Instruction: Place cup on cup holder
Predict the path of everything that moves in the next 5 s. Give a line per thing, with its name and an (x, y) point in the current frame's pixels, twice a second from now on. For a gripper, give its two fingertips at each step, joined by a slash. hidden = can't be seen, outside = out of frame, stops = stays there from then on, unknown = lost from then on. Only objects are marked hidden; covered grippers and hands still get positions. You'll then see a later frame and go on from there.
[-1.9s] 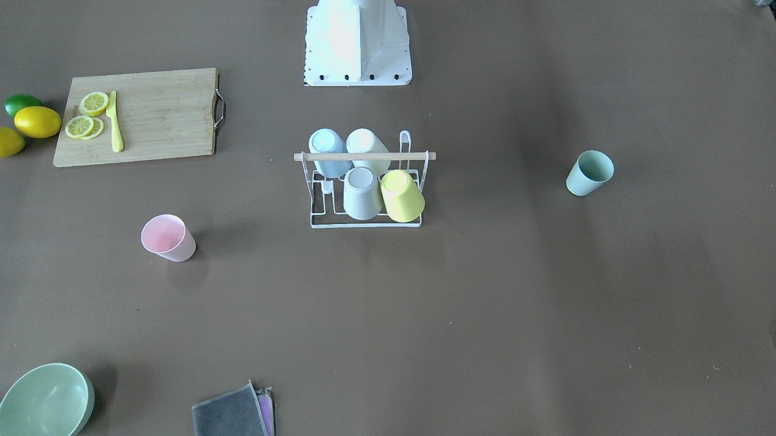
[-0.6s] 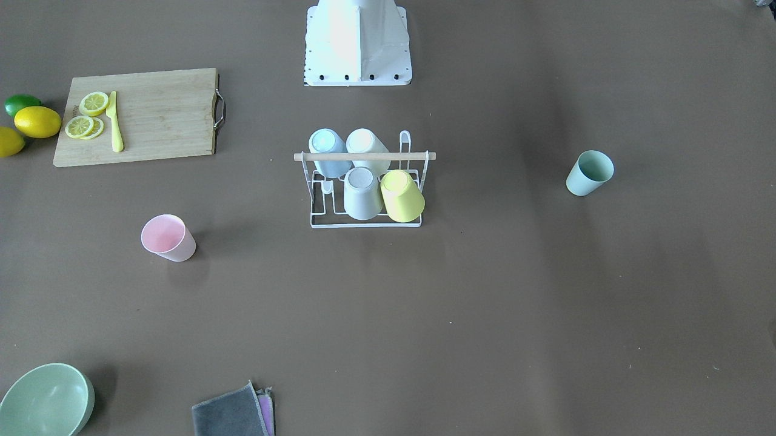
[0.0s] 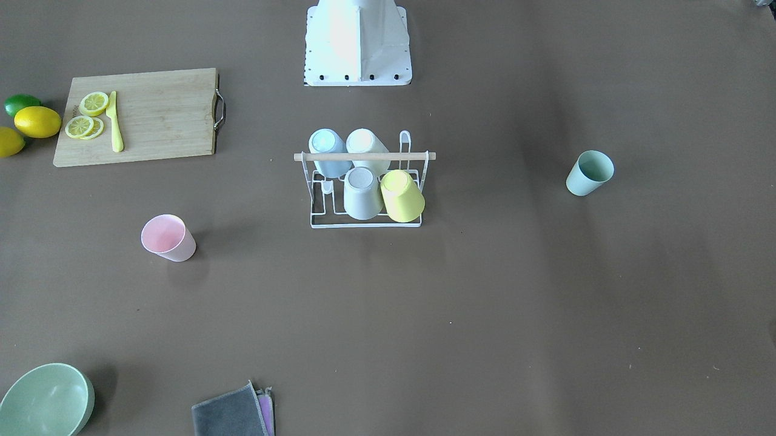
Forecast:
robot's left gripper: outside outside outside outside outside outside outside/(768, 166) (754, 197)/(702, 195) (727, 209)/(678, 207) (673, 204)/(630, 205) (654, 210)/(612, 211)
robot's right gripper: outside outside outside outside outside outside outside (41, 183)/outside (79, 191)/(22, 217) (111, 201)/(59, 229) (156, 220)/(108, 251)

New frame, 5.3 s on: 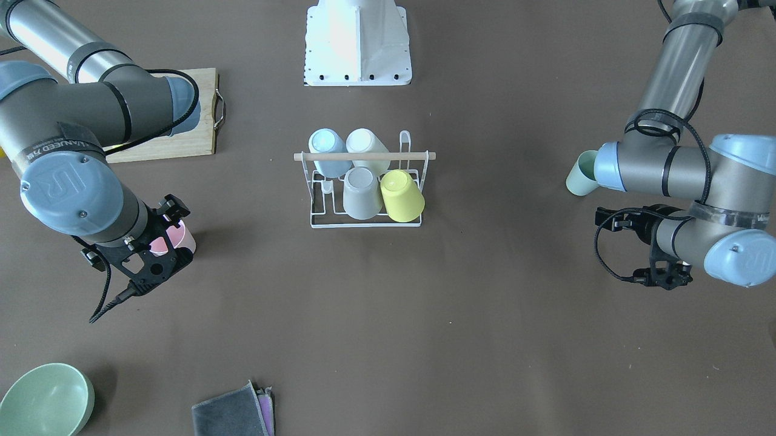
robot's left gripper: (641, 210)/(599, 211) (628, 207)/(588, 208) (619, 203)/(579, 205) (615, 199)/(576, 201) (615, 197)/(577, 199) (613, 194)/(575, 197) (606, 191)/(569, 194) (604, 185)/(566, 189) (605, 182)/(568, 186) stops
robot's right gripper: (174, 224)/(128, 255) (200, 235)/(157, 266) (215, 241)/(178, 275) (219, 235)/(189, 272) (217, 229)/(192, 266) (208, 225)/(186, 264) (203, 222)/(184, 261) (192, 224)/(177, 264) (186, 225)/(172, 266) (182, 225)/(168, 265) (180, 225)/(166, 265)

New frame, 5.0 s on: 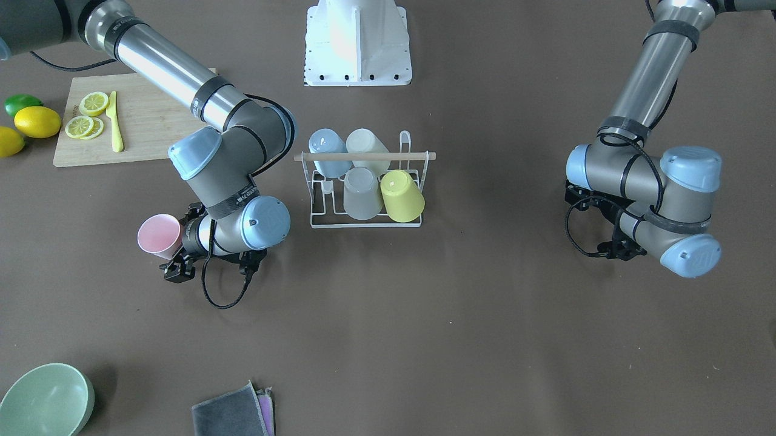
pink cup: (164, 237) (160, 237) (157, 237) (153, 237) (150, 237) (146, 237) (144, 237) (141, 236) (128, 242) (119, 246) hidden
mint green cup: hidden hidden hidden hidden hidden (576, 230) (526, 213) (456, 190) (427, 163) (414, 138) (409, 120)
robot's left gripper: (604, 177)/(568, 182) (598, 174)/(572, 178) (602, 161)/(575, 163) (615, 158)/(585, 152) (648, 179)/(615, 165) (610, 234)/(578, 218) (518, 250)/(490, 227) (452, 220)/(429, 190) (421, 182)/(399, 150) (411, 152)/(385, 123) (410, 112)/(384, 85)
robot's right gripper: (180, 225)/(166, 265) (177, 225)/(163, 265) (174, 225)/(159, 266) (170, 226)/(155, 267) (167, 227)/(152, 268) (164, 227)/(148, 268) (159, 227)/(144, 267) (157, 229)/(145, 259) (148, 233)/(135, 263) (127, 241)/(111, 273) (89, 225)/(61, 256)

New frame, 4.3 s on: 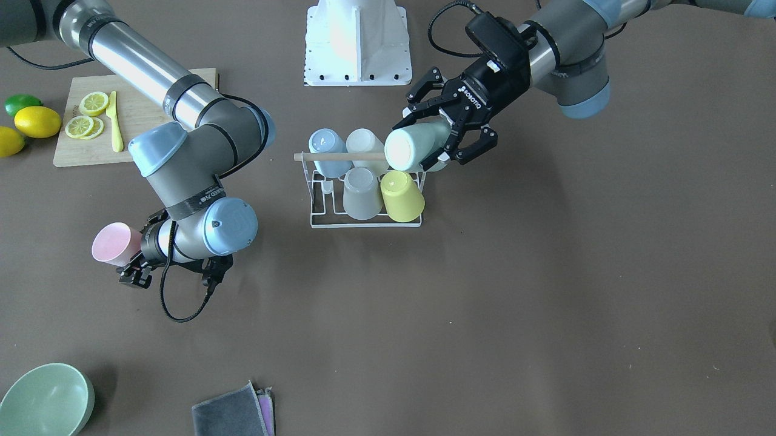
pink cup: (119, 246) hidden hidden hidden (67, 226) (74, 226) (87, 220) (99, 213) (138, 195) (202, 167) (256, 147)
mint green cup: (416, 145) (411, 127) (406, 109) (399, 103) (395, 108) (396, 114) (396, 118) (396, 122) (397, 124) stops
robot's left gripper: (418, 168)/(393, 137) (409, 123)/(383, 96) (409, 114)/(384, 88) (403, 121)/(378, 96) (399, 124)/(374, 100) (400, 130)/(376, 106) (397, 132)/(373, 108) (399, 136)/(375, 113) (401, 142)/(377, 120) stops
robot's right gripper: (138, 238)/(123, 269) (102, 234)/(78, 265) (82, 223)/(51, 253) (80, 223)/(52, 255) (91, 215)/(74, 251) (99, 216)/(83, 253) (108, 224)/(91, 261) (118, 214)/(95, 251) (191, 190)/(169, 225) (263, 146)/(247, 184) (285, 135)/(274, 176)

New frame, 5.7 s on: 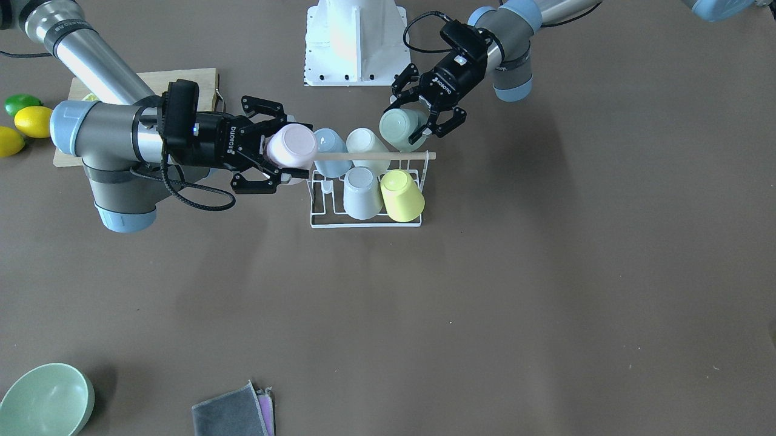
pink cup: (291, 148) (310, 155) (327, 161) (328, 165) (329, 168) (329, 170) (328, 172) (328, 183) (327, 193) (326, 202) (326, 202)
mint green cup: (404, 128) (405, 138) (406, 148) stops
robot's left gripper: (408, 142)/(384, 119) (418, 144)/(387, 114) (432, 152)/(398, 121) (457, 170)/(418, 142) (492, 201)/(447, 177) (537, 237)/(485, 218) (647, 247)/(594, 240) (715, 218)/(663, 219) outside/(734, 197) outside/(750, 186) outside
robot's right gripper: (315, 134)/(311, 174) (335, 148)/(332, 187) (348, 148)/(347, 184) (350, 152)/(348, 188) (350, 155)/(348, 192) (350, 157)/(348, 193) (349, 157)/(347, 193) (347, 156)/(345, 197) (344, 152)/(341, 201) (342, 154)/(339, 203) (322, 180)/(315, 232)

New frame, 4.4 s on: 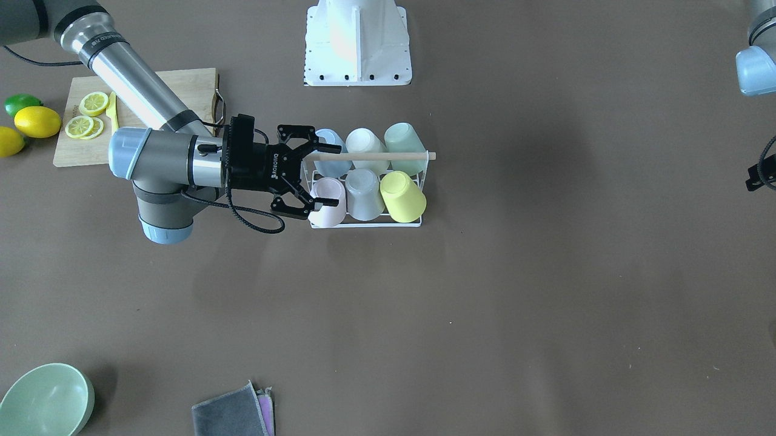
robot's left gripper: outside/(751, 187) outside/(772, 172) outside outside stops
robot's right gripper: (343, 153)/(340, 202) (326, 176)/(319, 228) (293, 225)/(276, 278) (263, 287)/(227, 332) (222, 348)/(169, 376) (191, 349)/(136, 364) (143, 308)/(89, 311) (48, 252)/outside outside outside outside

